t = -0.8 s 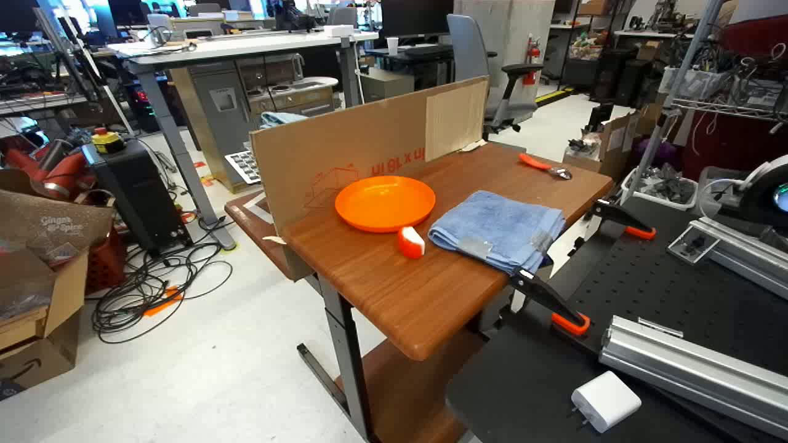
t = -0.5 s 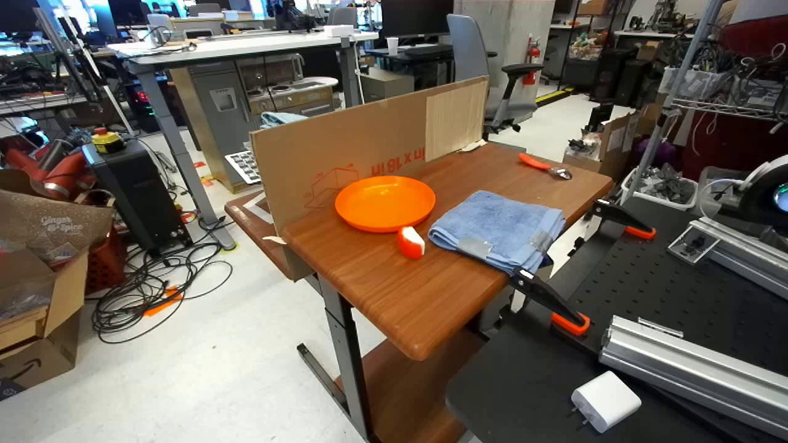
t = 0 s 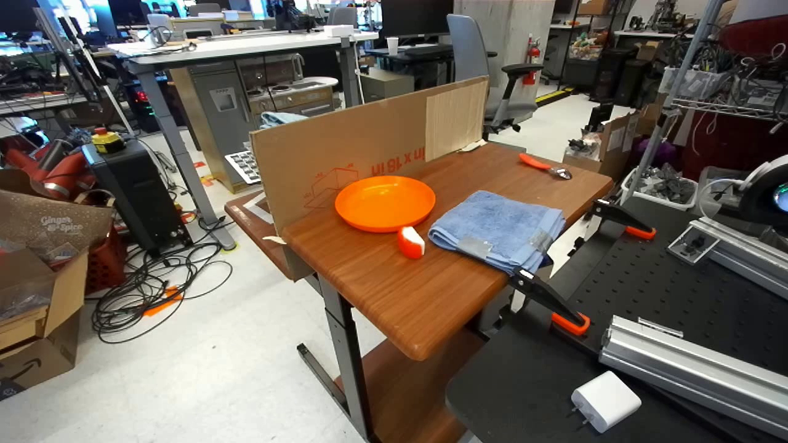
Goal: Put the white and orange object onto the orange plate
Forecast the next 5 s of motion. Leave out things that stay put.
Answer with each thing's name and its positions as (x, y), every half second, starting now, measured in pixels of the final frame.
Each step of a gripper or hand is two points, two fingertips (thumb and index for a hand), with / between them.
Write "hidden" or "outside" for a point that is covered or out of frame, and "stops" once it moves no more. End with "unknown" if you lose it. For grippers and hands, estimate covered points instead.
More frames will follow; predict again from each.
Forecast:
operator's hand: outside outside outside outside outside outside (783, 110)/(767, 129) (784, 117)/(767, 137) (784, 116)/(768, 138) (785, 108)/(771, 131) (782, 82)/(766, 101)
gripper: outside (596, 10)/(584, 5) (556, 63)/(536, 64) (522, 107)/(495, 109) (493, 155)/(464, 165) (464, 192)/(430, 206) (441, 220)/(404, 239) (426, 234)/(388, 256) (414, 242)/(393, 254) (409, 244)/(395, 252) (403, 242)/(388, 250)

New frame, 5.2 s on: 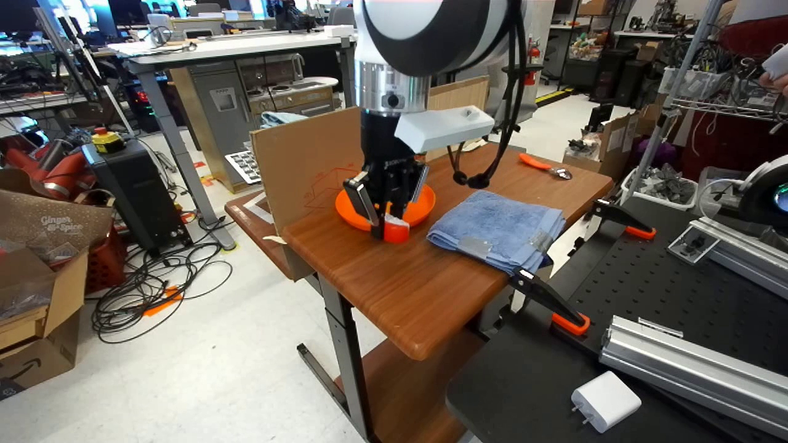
white and orange toy: (394, 229) (384, 169) (392, 142) (397, 154) (401, 172) (399, 186) (396, 191) stops
operator's hand: (779, 65)/(761, 80) (751, 72)/(724, 93) (740, 88)/(723, 112) (737, 113)/(714, 132) (739, 129)/(713, 149) (739, 137)/(712, 155) (739, 141)/(712, 158) (739, 142)/(711, 159) (740, 139)/(710, 156) (747, 119)/(717, 138) outside
gripper: (394, 229)/(379, 237) (382, 171)/(365, 177) (394, 143)/(378, 146) (398, 157)/(382, 161) (403, 177)/(389, 181) (401, 188)/(387, 193) (399, 194)/(385, 199) (399, 195)/(385, 200) (407, 193)/(380, 202) (410, 187)/(374, 200) (397, 172)/(358, 183)

